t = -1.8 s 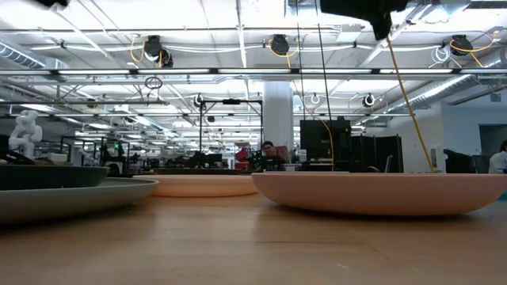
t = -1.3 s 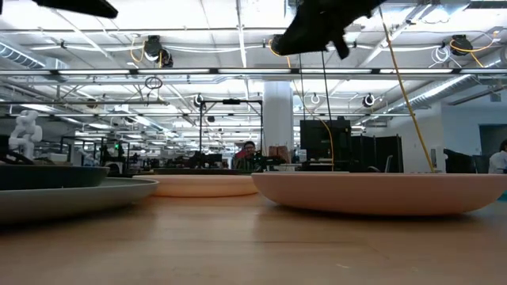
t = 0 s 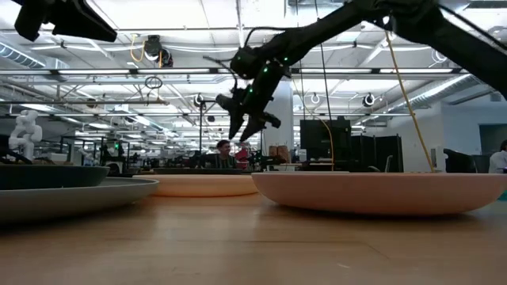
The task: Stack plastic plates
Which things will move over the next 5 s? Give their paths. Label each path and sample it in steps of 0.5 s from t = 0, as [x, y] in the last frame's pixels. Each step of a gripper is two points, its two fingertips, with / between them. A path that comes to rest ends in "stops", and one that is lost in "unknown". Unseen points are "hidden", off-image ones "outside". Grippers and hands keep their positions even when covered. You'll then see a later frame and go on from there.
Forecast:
dark green plate: [202, 175] [202, 175] [202, 175] [198, 163] [193, 148] [188, 133] [173, 54] [134, 31] [84, 87] [50, 126] [17, 165]
robot's left gripper: [116, 36]/[115, 39] [119, 41]/[118, 45] [119, 42]/[119, 46] [119, 42]/[119, 46] [119, 43]/[119, 46] [119, 43]/[119, 46] [119, 43]/[119, 46] [119, 43]/[119, 46] [122, 22]/[124, 24] stops
robot's right gripper: [230, 142]/[239, 145] [230, 156]/[240, 158] [232, 171]/[243, 172] [235, 175]/[246, 177] [235, 173]/[236, 174] [222, 145]/[222, 145] [211, 78]/[211, 78] [196, 54]/[196, 54] [173, 125]/[173, 125] [142, 135]/[147, 138] [148, 114]/[158, 123]

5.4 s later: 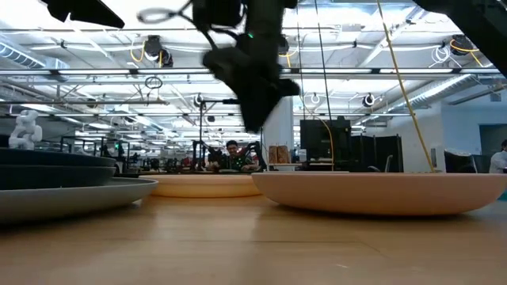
light grey plate: hidden hidden hidden hidden hidden hidden hidden hidden hidden [213, 97] [165, 84]
robot's right gripper: [253, 136]/[260, 137] [267, 152]/[273, 150] [286, 165]/[291, 162] [280, 135]/[285, 133] [300, 160]/[302, 157] [297, 171]/[300, 166] [296, 185]/[298, 181] [297, 184]/[298, 183] [276, 156]/[276, 156] [230, 97]/[230, 97] [194, 67]/[194, 67]

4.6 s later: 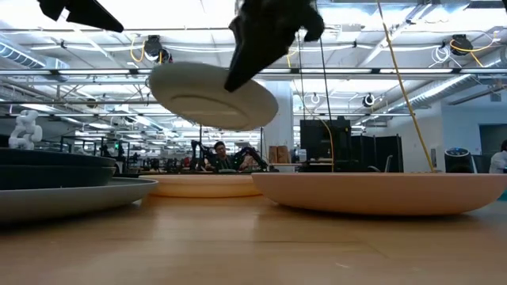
light grey plate: [213, 97] [152, 81] [67, 85] [52, 97] [33, 123] [17, 151] stops
robot's right gripper: [227, 88]/[226, 88] [176, 69]/[176, 69] [104, 83]/[104, 83] [94, 92]/[94, 92] [77, 100]/[74, 96] [125, 80]/[122, 74] [225, 62]/[223, 63] [224, 75]/[224, 75] [245, 116]/[247, 117] [245, 130]/[254, 137] [222, 133]/[233, 140]

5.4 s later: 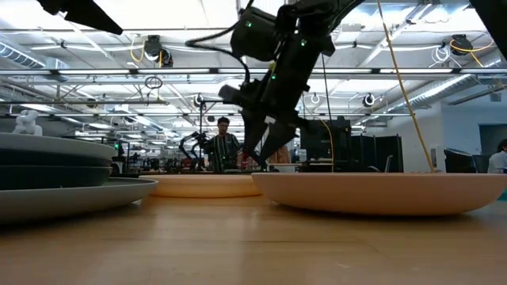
pink plate: [382, 192] [382, 192] [382, 192] [382, 192] [382, 192] [382, 192] [382, 192] [370, 194] [339, 170] [244, 48] [138, 66]
robot's right gripper: [244, 161]/[257, 164] [245, 184]/[258, 187] [243, 187]/[253, 189] [243, 187]/[254, 189] [270, 152]/[284, 155] [328, 135]/[323, 137] [311, 163]/[308, 163] [309, 188]/[306, 186] [311, 176]/[311, 176] [258, 86]/[258, 86] [197, 91]/[198, 91]

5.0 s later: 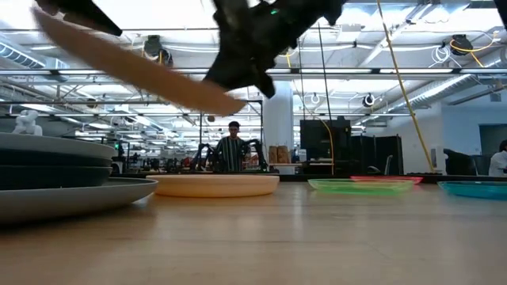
pink plate: [138, 66] [65, 104] [25, 133] [17, 140] stops
peach plate: [212, 185] [212, 185] [212, 185] [212, 185] [212, 185] [212, 185] [212, 185] [212, 185] [212, 185] [212, 185] [218, 157]
robot's left gripper: [120, 33]/[121, 34] [120, 33]/[121, 34] [120, 33]/[121, 34] [120, 33]/[121, 34] [119, 36]/[119, 36] [131, 43]/[132, 40] [167, 93]/[167, 92] [196, 142]/[197, 140] [198, 148]/[199, 149] [195, 180]/[196, 185] [199, 177]/[200, 178]
robot's right gripper: [197, 91]/[198, 91] [145, 114]/[146, 115] [123, 106]/[135, 113] [196, 114]/[206, 117] [267, 132]/[271, 128] [262, 119]/[265, 117] [288, 87]/[291, 88] [286, 76]/[288, 78] stops

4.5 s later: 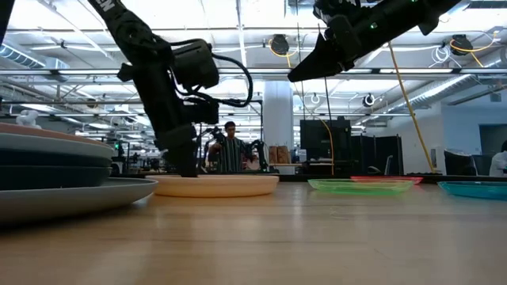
peach plate: [212, 185] [218, 157] [223, 129] [136, 129] [49, 128] [14, 130] stops
translucent green plate: [361, 186] [361, 186] [361, 186] [361, 186] [361, 186] [361, 186] [361, 186] [361, 186] [361, 186] [333, 164] [304, 142]
robot's left gripper: [195, 180]/[196, 185] [199, 177]/[200, 178] [204, 129]/[205, 129] [85, 97]/[85, 97] [49, 106]/[48, 105] [69, 100]/[67, 99] [122, 11]/[118, 11] stops
robot's right gripper: [287, 77]/[288, 79] [287, 77]/[288, 78] [288, 80]/[290, 81] [288, 79]/[289, 81] [287, 78]/[289, 80] [285, 74]/[289, 79] [316, 113]/[322, 118] [350, 139]/[355, 140] [360, 186]/[361, 182] [355, 192]/[357, 187] [355, 187]/[355, 187]

